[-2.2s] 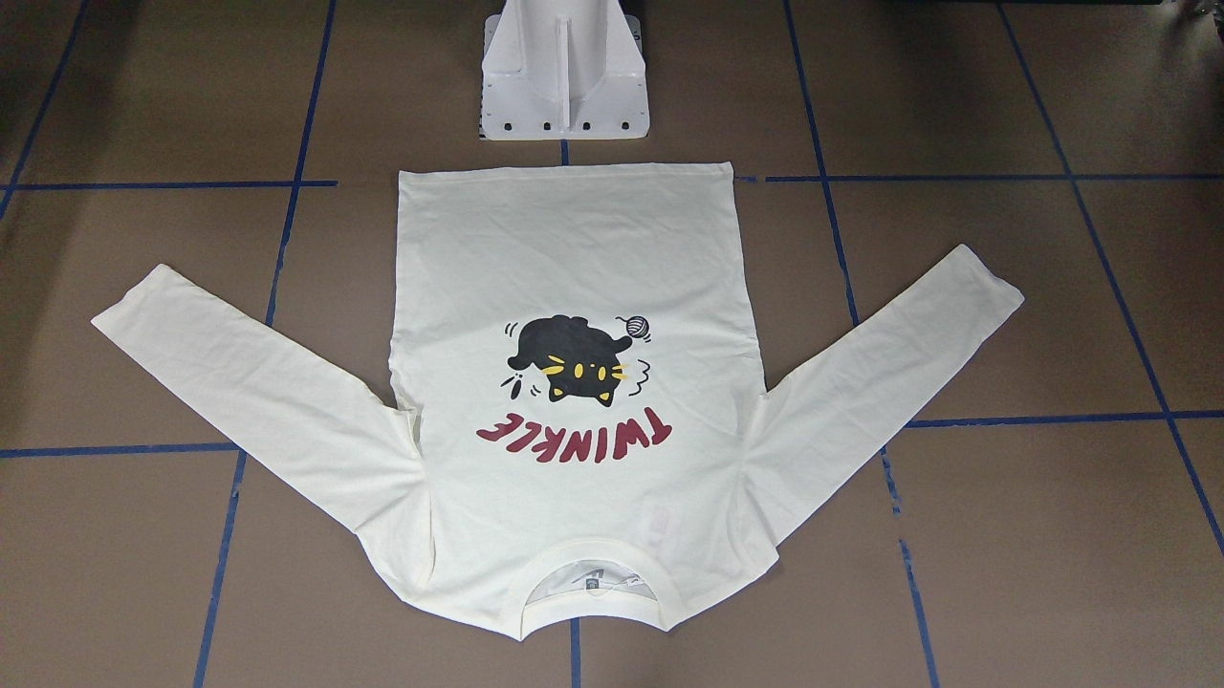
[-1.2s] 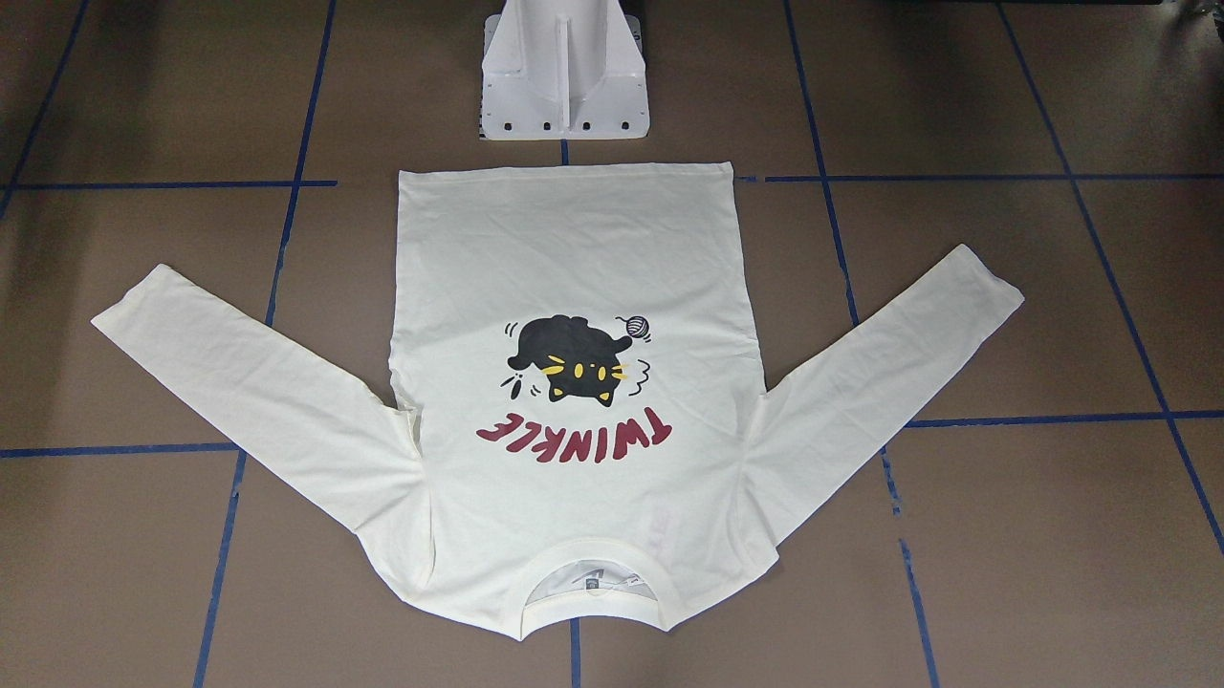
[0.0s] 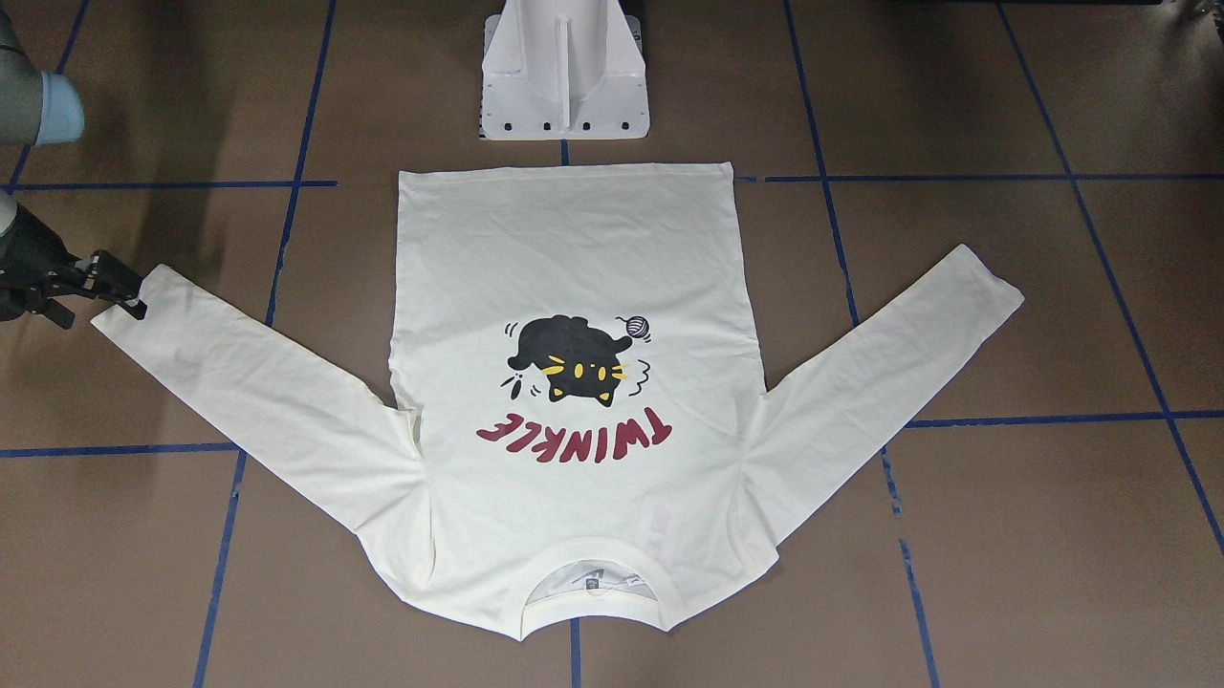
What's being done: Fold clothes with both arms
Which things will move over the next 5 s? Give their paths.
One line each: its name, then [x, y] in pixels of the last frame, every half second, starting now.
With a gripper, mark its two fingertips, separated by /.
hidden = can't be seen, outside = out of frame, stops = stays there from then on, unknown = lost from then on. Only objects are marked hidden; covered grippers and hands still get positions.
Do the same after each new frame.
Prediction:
white long-sleeve cat shirt: [572, 396] [572, 396] [572, 396] [572, 396] [572, 396] [572, 395] [572, 394] [582, 395] [597, 397] [608, 398] [616, 397]
robot's right gripper: [143, 317]/[75, 325] [158, 310]/[92, 314] [157, 305]/[92, 307] [162, 302]/[97, 303] [161, 303]/[103, 303] [149, 305]/[125, 305] [150, 303]/[149, 303] [217, 321]/[216, 321] [367, 393]/[365, 393] [589, 440]/[587, 441] [715, 399]/[713, 400]

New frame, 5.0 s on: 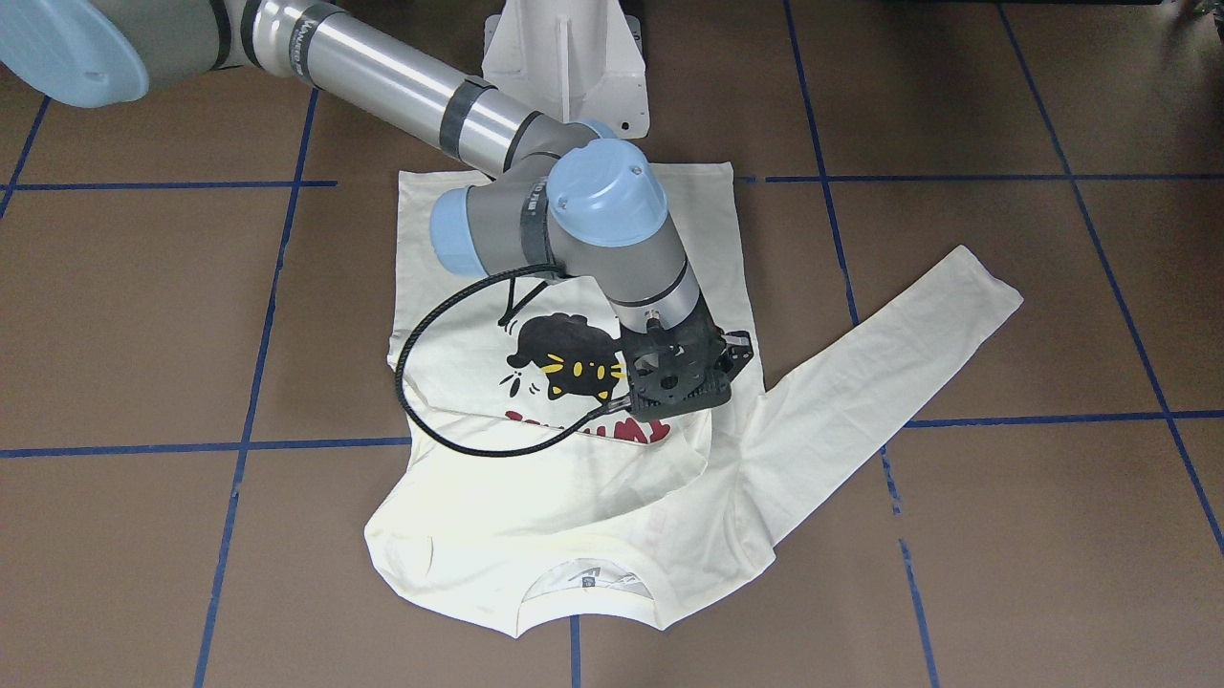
robot's left gripper: outside outside outside outside outside/[1206, 293] [1131, 287]/[1082, 300] [1034, 271]/[989, 289] [1016, 271]/[972, 292] stops
robot's right gripper: [712, 404]/[711, 404] [737, 381]/[735, 382] [798, 389]/[751, 403] [794, 389]/[714, 403] [627, 376]/[548, 381] [425, 375]/[342, 382] [306, 386]/[219, 399] stops

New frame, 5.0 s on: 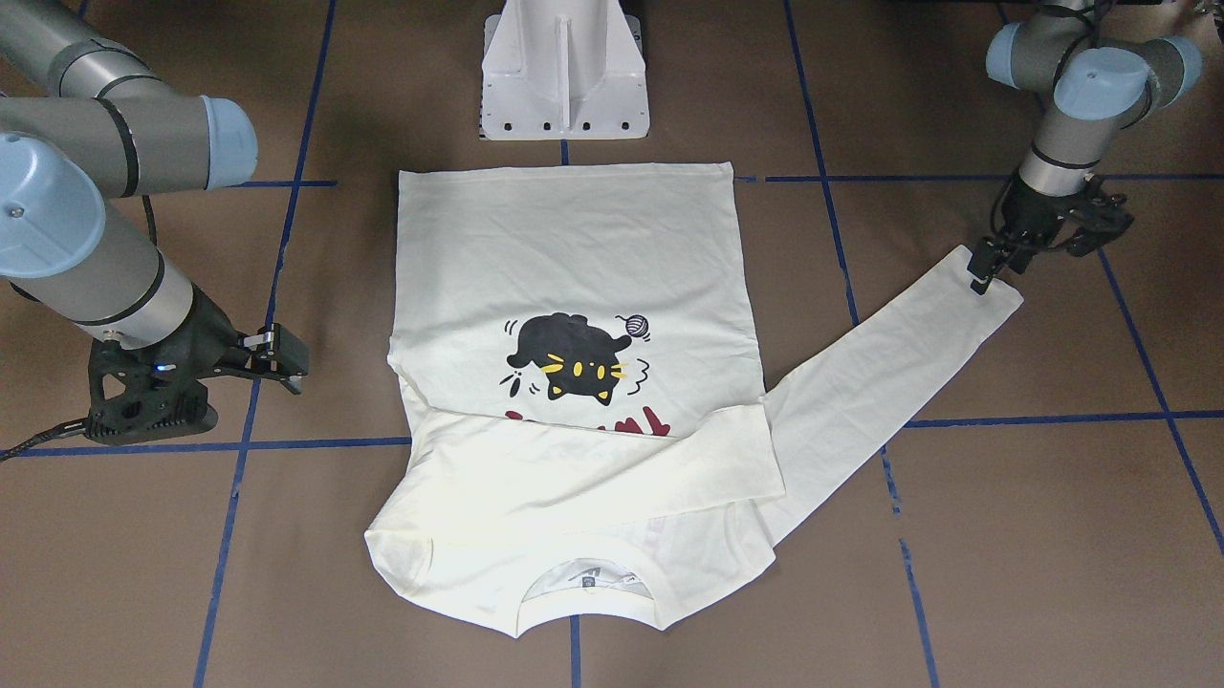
white long-sleeve cat shirt: [616, 396] [616, 396] [616, 396] [615, 396] [613, 397] [608, 398] [595, 400] [581, 401] stops
robot's left gripper: [1016, 275]/[977, 295] [1007, 280]/[978, 294] [998, 284]/[979, 293] [988, 287]/[982, 290] [966, 282]/[965, 282] [929, 314]/[928, 315] [868, 374]/[866, 374] [673, 363]/[670, 363] [509, 404]/[506, 404] [396, 449]/[391, 449] [431, 433]/[358, 429]
robot's right gripper: [300, 387]/[214, 400] [300, 387]/[214, 400] [300, 387]/[213, 400] [298, 388]/[212, 401] [275, 383]/[189, 394] [202, 354]/[116, 361] [136, 321]/[52, 326] [119, 315]/[36, 319] [118, 318]/[36, 321] [121, 325]/[39, 328] [134, 329]/[52, 332]

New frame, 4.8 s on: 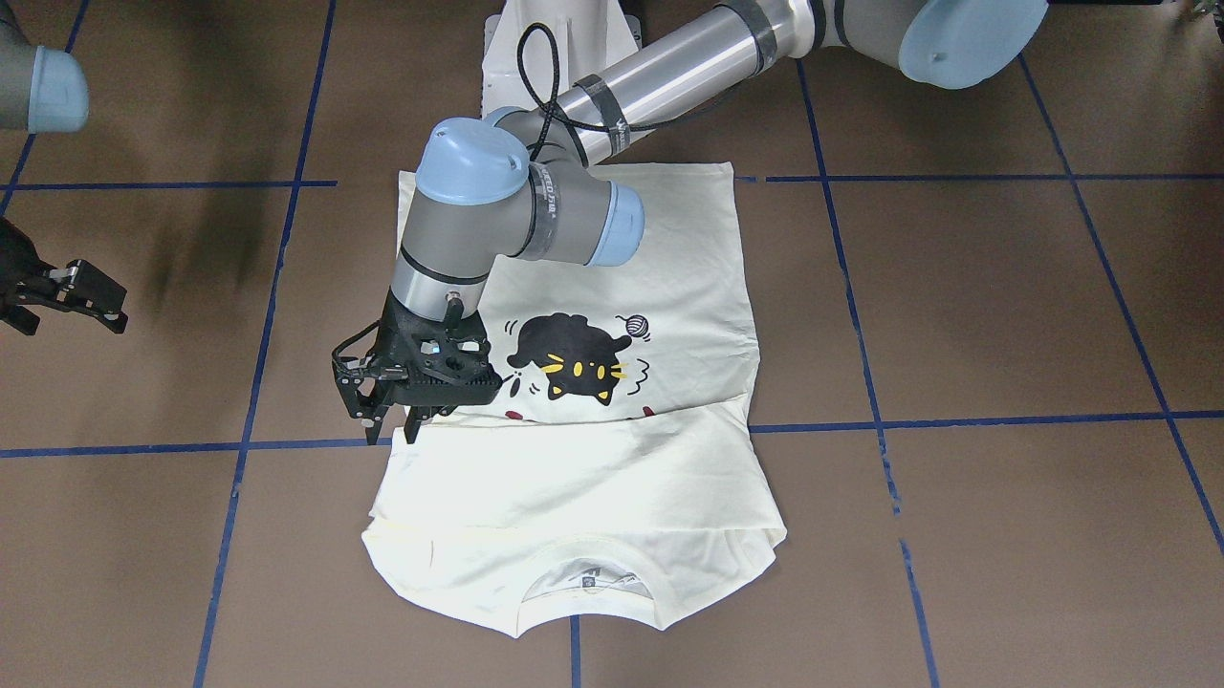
robot's left gripper: [407, 437]/[351, 436] [503, 427]/[424, 422] [668, 381]/[594, 371] [811, 315]/[737, 300] [834, 303]/[761, 289] [827, 301]/[754, 286] [826, 301]/[752, 286] [825, 299]/[751, 283] [825, 299]/[752, 284] [791, 259]/[727, 260] [752, 193]/[699, 205]
robot's right gripper: [127, 329]/[45, 332] [173, 320]/[94, 324] [301, 285]/[231, 284] [408, 227]/[346, 222] [446, 186]/[389, 181] [443, 185]/[386, 180] [440, 186]/[388, 180] [419, 187]/[411, 186] [414, 191]/[413, 190] [420, 191]/[418, 191] [426, 182]/[424, 182]

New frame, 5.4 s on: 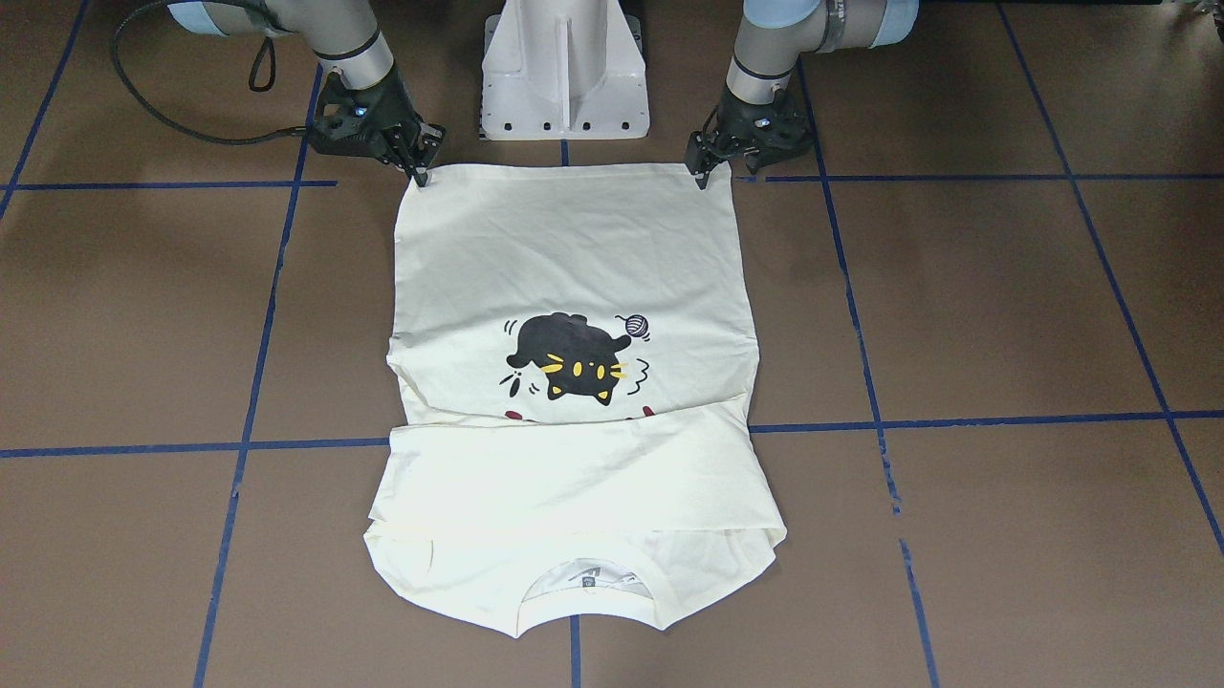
white long-sleeve cat shirt: [576, 399] [576, 399] [576, 399] [576, 393] [577, 386] [576, 368] [573, 329] [569, 291] [573, 324] [579, 371] [579, 381]
robot's left gripper: [747, 175]/[699, 188] [743, 173]/[702, 184] [736, 171]/[703, 180] [725, 175]/[715, 178] [720, 172]/[719, 172] [733, 130]/[732, 130] [715, 63]/[714, 63] [708, 36]/[707, 36] [738, 113]/[737, 113] [773, 220]/[771, 220] [784, 296]/[782, 296]
robot's right gripper: [424, 184]/[423, 183] [423, 185]/[421, 185] [423, 186]/[421, 185] [420, 187]/[418, 187] [418, 186]/[417, 186] [401, 151]/[400, 151] [379, 91]/[377, 91] [378, 98]/[376, 98] [367, 191]/[365, 191] [378, 283]/[376, 283] [368, 372]/[366, 371]

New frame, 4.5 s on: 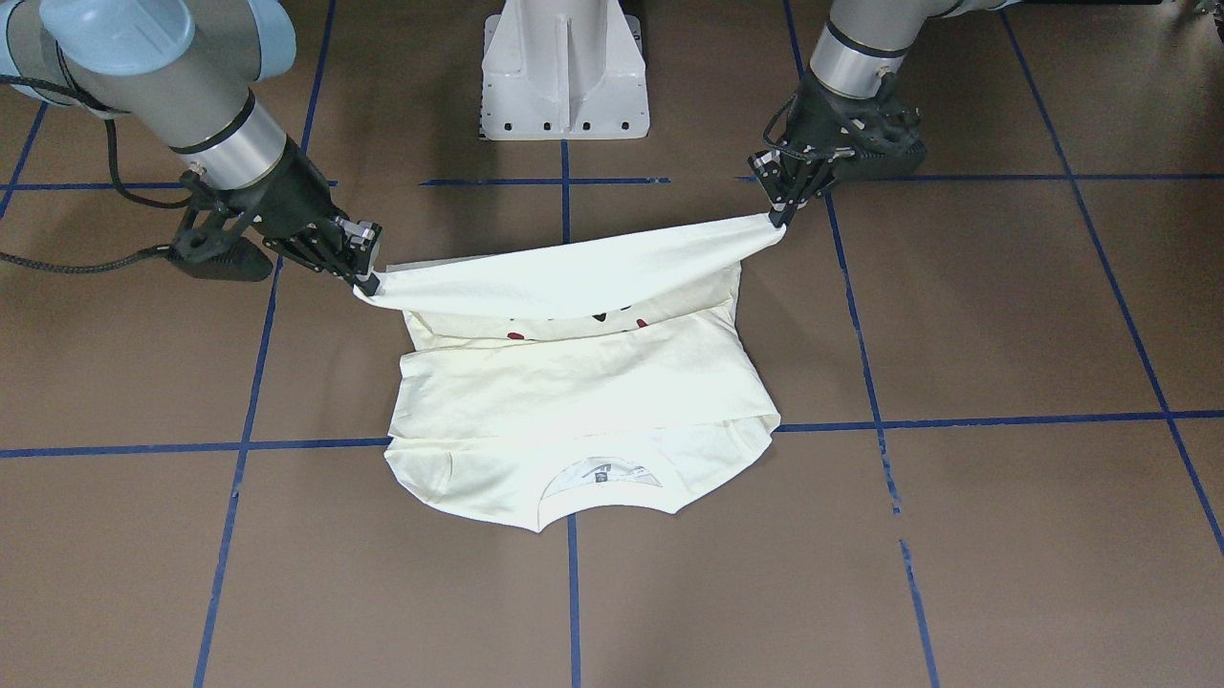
white long-sleeve cat shirt: [579, 375] [579, 382] [579, 388] [579, 395] [581, 397] [581, 398] [581, 398] [581, 398] [581, 398] [581, 398] [553, 381]
robot's left gripper: [775, 225]/[774, 225] [784, 303]/[782, 304] [801, 388]/[800, 388] [805, 436]/[803, 436] [798, 460]/[795, 461] [830, 449]/[780, 465] [843, 397]/[775, 417] [845, 377]/[776, 396] [843, 366]/[773, 384] stops
robot's right gripper: [376, 289]/[375, 289] [369, 379]/[367, 379] [374, 460]/[372, 460] [384, 484]/[382, 484] [398, 484]/[380, 480] [416, 467]/[352, 458] [411, 370]/[348, 369] [423, 339]/[362, 337] [439, 321]/[385, 320] [428, 318]/[410, 318] [409, 304]/[406, 304]

